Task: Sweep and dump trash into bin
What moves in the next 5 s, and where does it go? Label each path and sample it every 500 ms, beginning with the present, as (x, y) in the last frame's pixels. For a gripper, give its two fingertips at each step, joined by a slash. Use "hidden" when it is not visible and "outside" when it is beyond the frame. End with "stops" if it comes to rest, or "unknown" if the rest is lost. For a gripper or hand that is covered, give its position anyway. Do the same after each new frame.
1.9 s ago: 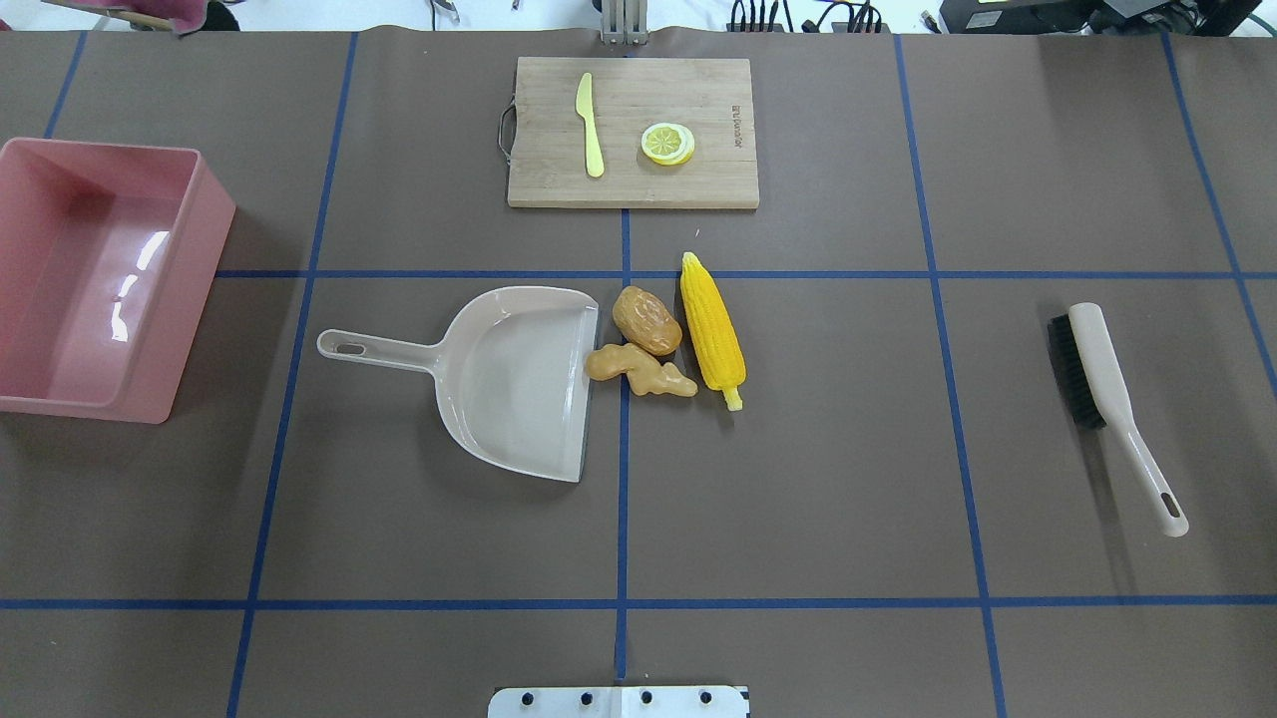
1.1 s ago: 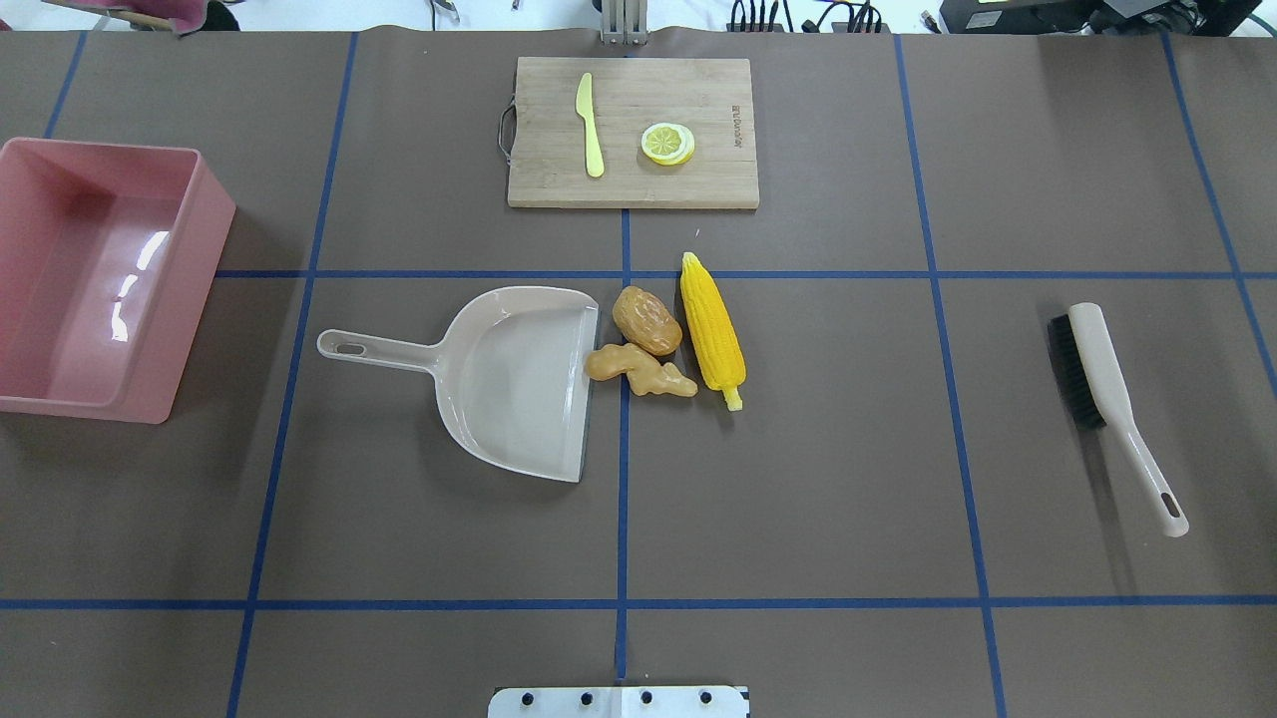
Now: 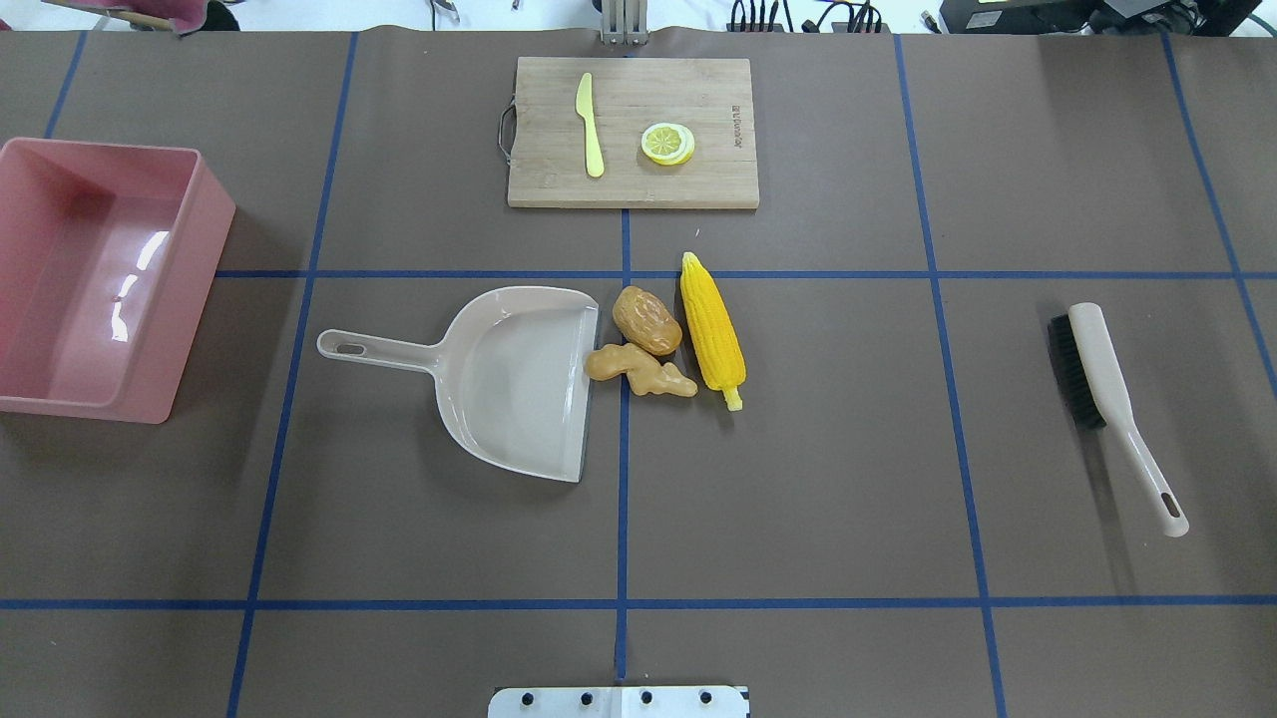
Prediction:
robot's left gripper: outside outside outside outside outside outside outside outside outside outside (35, 216)/(98, 254)
robot's right gripper: outside outside outside outside (1258, 246)/outside (1137, 316)/(1211, 315) (1107, 401)/(1178, 401) (1110, 460)/(1184, 456) (1106, 477)/(1179, 469) (1114, 480)/(1163, 475) (1125, 481)/(1148, 479)

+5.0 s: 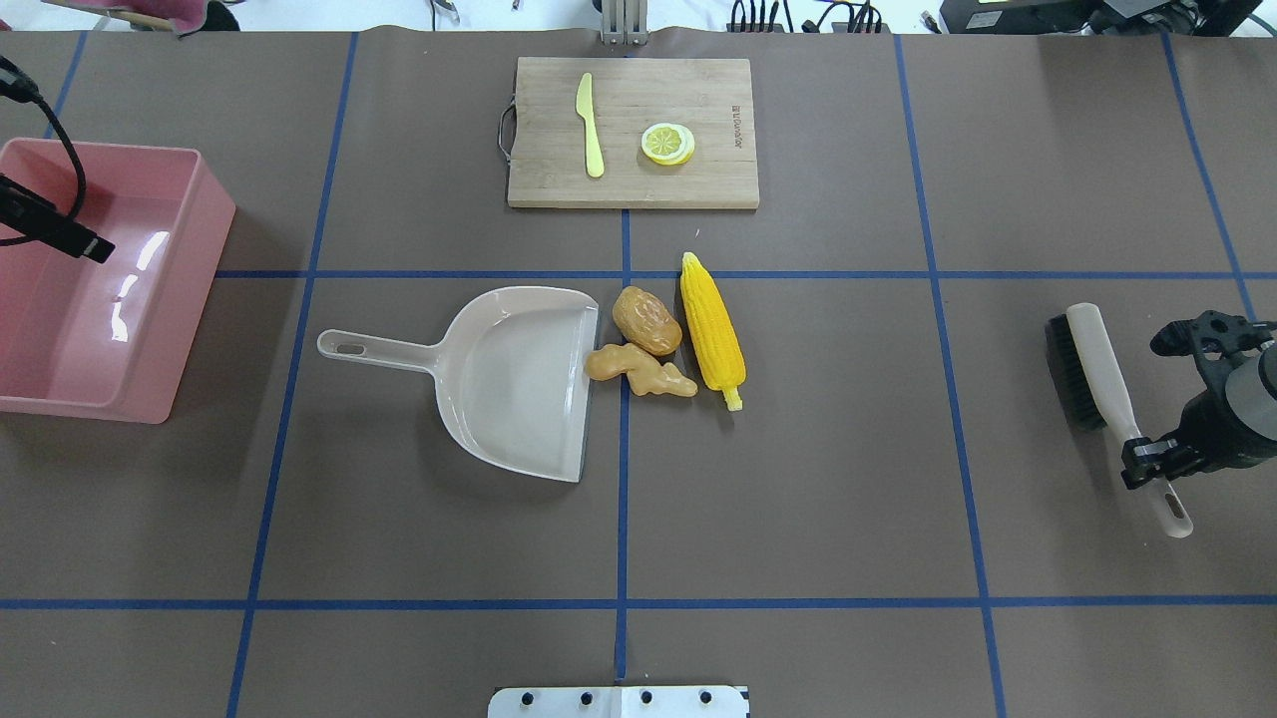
white brush with black bristles: (1109, 401) (1120, 379) (1085, 302) (1017, 274) (942, 259) (886, 277) (840, 306) (797, 317) (756, 333) (718, 347) (670, 354)
yellow corn cob: (712, 329) (712, 329) (712, 329) (712, 329) (712, 329) (712, 329) (712, 329) (712, 329) (711, 329) (688, 331) (638, 342)
brown potato: (646, 321) (646, 321) (646, 321) (646, 321) (646, 321) (646, 321) (646, 321) (646, 321) (646, 321) (638, 319) (594, 317)
tan ginger root: (641, 371) (641, 371) (641, 371) (641, 371) (641, 371) (641, 371) (641, 371) (641, 371) (641, 371) (638, 377) (605, 401)
robot's left gripper: (43, 217)/(105, 256) (200, 273)/(244, 324) (234, 267)/(255, 337) (262, 257)/(262, 333) (318, 279)/(313, 355) (349, 315)/(345, 389) (363, 321)/(360, 393) (370, 312)/(367, 384) (381, 337)/(376, 407) stops
robot's right gripper: (1125, 481)/(1148, 479) (1129, 462)/(1151, 460) (1100, 391)/(1122, 391) (1014, 331)/(1037, 327) (945, 332)/(969, 325) (916, 325)/(942, 317) (856, 369)/(880, 363) (802, 355)/(825, 350) (765, 384)/(787, 378) (729, 419)/(751, 413) (673, 428)/(696, 425)

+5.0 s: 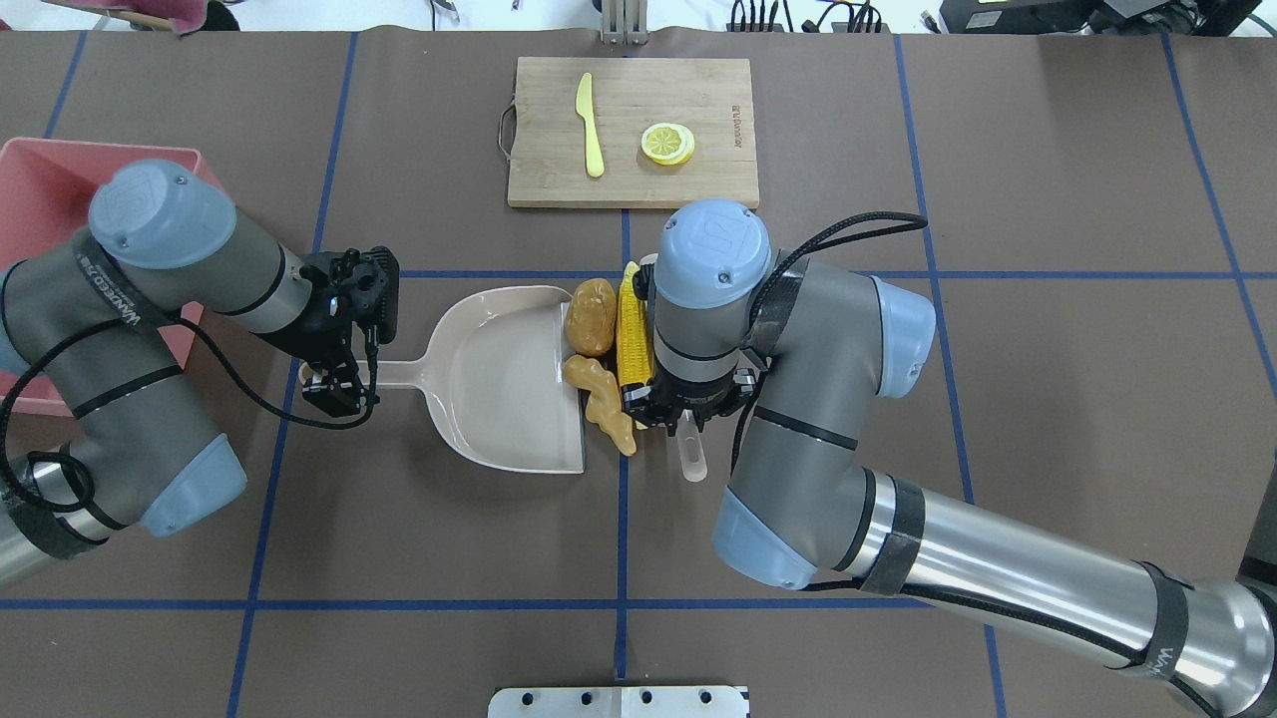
white brush with black bristles: (666, 355) (632, 362) (603, 363) (581, 348) (581, 317) (634, 316) (625, 312) (605, 310) (585, 307) (607, 298) (736, 274)
yellow corn cob: (635, 343) (600, 354) (576, 354) (559, 352) (548, 351) (550, 342) (546, 338) (535, 336) stops
brown potato: (591, 317) (561, 312) (538, 320) (523, 325) (516, 324) (514, 320) (509, 319) (496, 327) (482, 335) stops
tan ginger root: (603, 403) (568, 410) (531, 421) (519, 422) (495, 417) (497, 411) (497, 409) (499, 411) stops
robot's left gripper: (378, 332)/(374, 401) (373, 333)/(369, 401) (369, 345)/(371, 398) (367, 356)/(370, 389) (369, 366)/(370, 380) (369, 369)/(370, 375) (371, 369)/(371, 375) (371, 368)/(371, 374) (372, 368)/(372, 373) (377, 366)/(378, 369) (381, 364)/(381, 366)
robot's right gripper: (671, 430)/(693, 427) (631, 441)/(654, 439) (595, 444)/(618, 443) (558, 430)/(581, 432) (552, 393)/(575, 398) (642, 397)/(664, 396) (617, 384)/(639, 382) (560, 383)/(582, 381) (518, 386)/(540, 386) (595, 370)/(618, 370) (729, 361)/(753, 360)

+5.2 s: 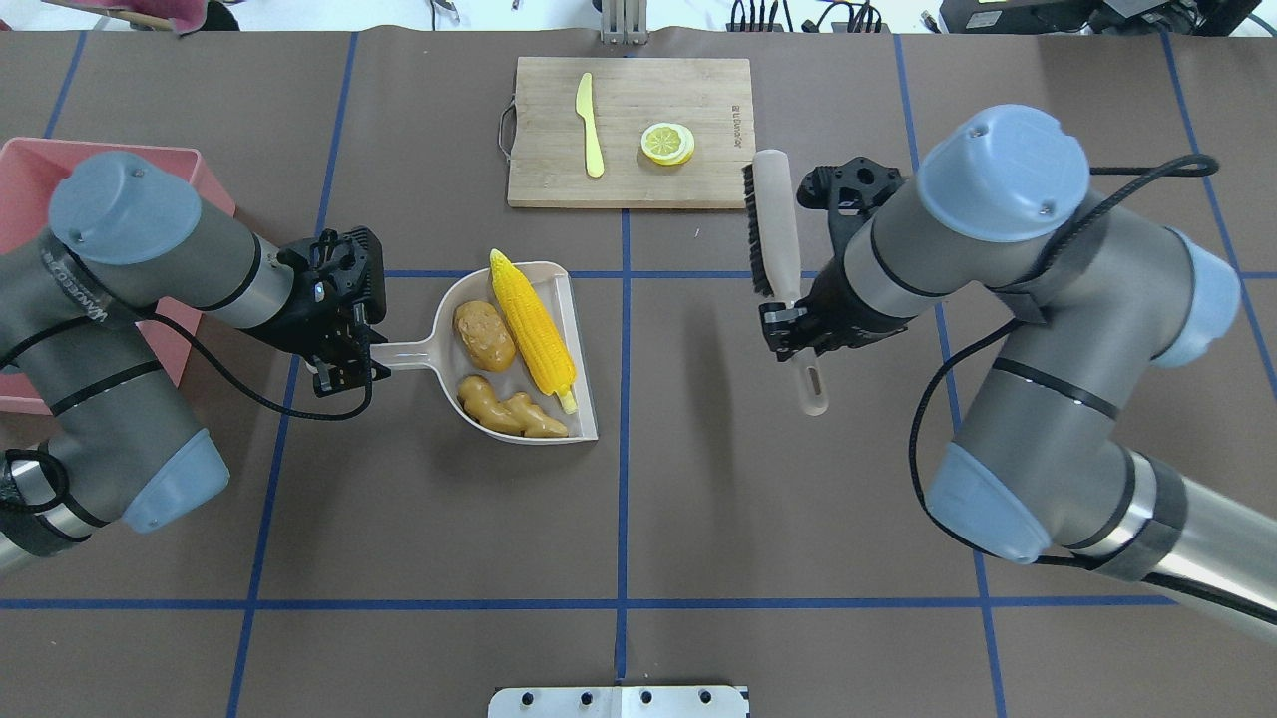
white brush with black bristles: (780, 265) (892, 231) (939, 228) (982, 247) (1027, 268) (1058, 286) (1074, 294) (1081, 302) stops
robot's right gripper: (776, 354)/(800, 353) (895, 320)/(919, 318) (937, 316)/(963, 315) (985, 334)/(1010, 332) (1031, 358)/(1057, 355) (1067, 376)/(1092, 373) (1080, 382)/(1105, 379) (1097, 389)/(1122, 386) stops

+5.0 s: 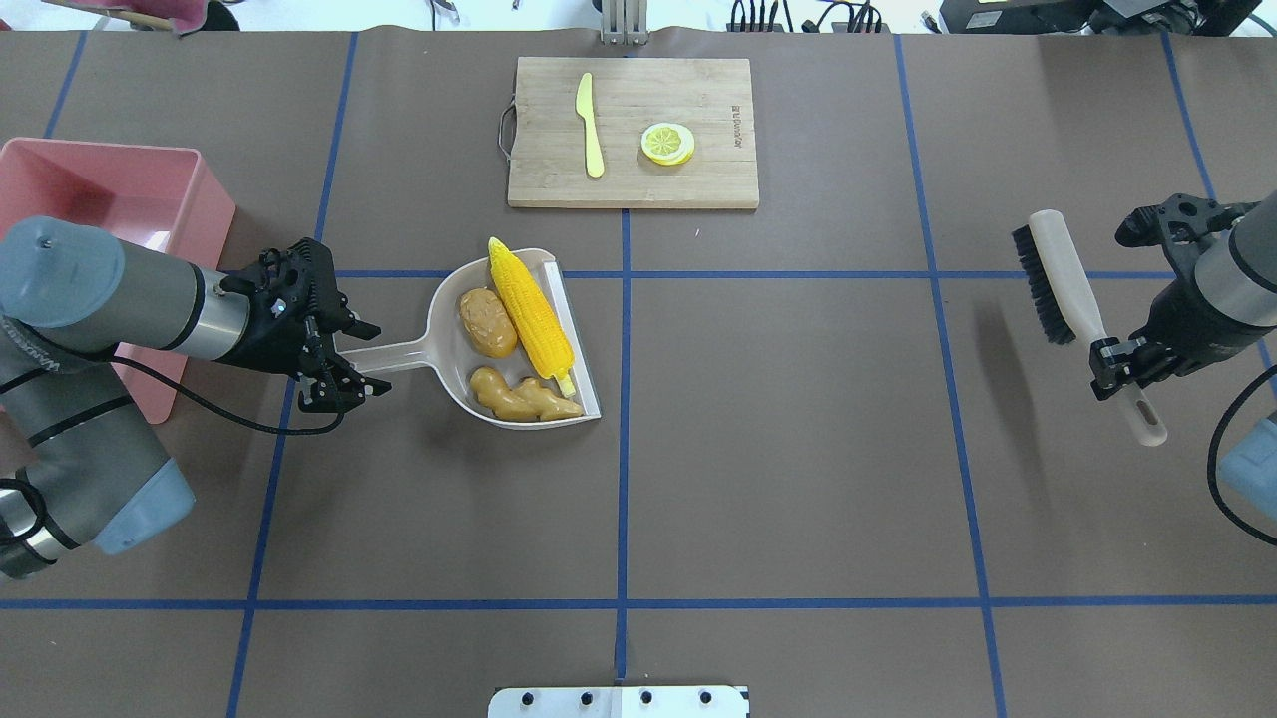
white dustpan: (487, 343) (487, 343) (487, 342) (461, 318) (415, 275) (369, 233) (157, 187) (36, 216) (1, 249) (2, 269) hidden
white brush with black bristles: (1079, 311) (1074, 316) (1070, 321) (1065, 328) (1056, 337) (1047, 345) (1041, 354) stops
yellow corn cob: (531, 315) (531, 315) (532, 314) (508, 289) (462, 245) (417, 201) (207, 145) (83, 178) (99, 229) (161, 264) (164, 261)
brown potato: (487, 323) (487, 323) (488, 322) (464, 300) (418, 261) (373, 222) (163, 173) (38, 206) (9, 239) (31, 278) (55, 307)
tan ginger root: (521, 397) (521, 397) (522, 396) (499, 374) (457, 335) (414, 296) (215, 244) (85, 279) (26, 310) (44, 334) (114, 355)
robot's left gripper: (381, 345)/(388, 385) (361, 342)/(372, 398) (370, 367)/(373, 379) (375, 369)/(375, 370) (370, 345)/(370, 346) (221, 276)/(221, 277) (17, 253)/(17, 253) outside outside outside outside
robot's right gripper: (1095, 393)/(1118, 389) (1087, 395)/(1109, 392) (1085, 398)/(1106, 395) (1080, 405)/(1101, 402) (1069, 413)/(1090, 411) (1061, 423)/(1082, 421) (1047, 424)/(1094, 419) (1042, 399)/(1117, 389) (1113, 302)/(1199, 292) (1233, 250)/outside outside

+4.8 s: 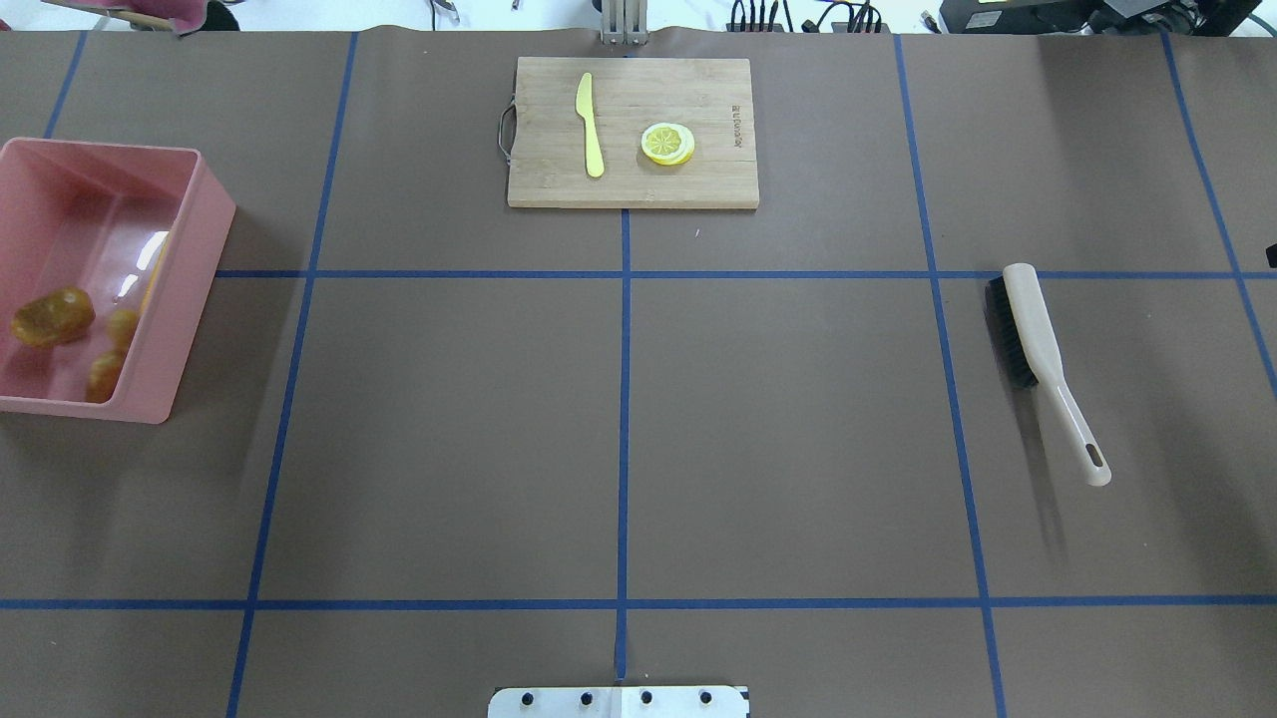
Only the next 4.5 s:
white dustpan: hidden hidden hidden (192, 280) (382, 344) (487, 389) (505, 393) stops
robot's left gripper: outside outside outside (3, 259)/(3, 260) (248, 319)/(248, 320) (359, 371)/(359, 372) (380, 382)/(380, 383) (391, 361)/(389, 378) (361, 301)/(350, 378) (94, 186)/(109, 260)
robot's right gripper: (1266, 258)/outside outside outside outside outside outside outside outside stops

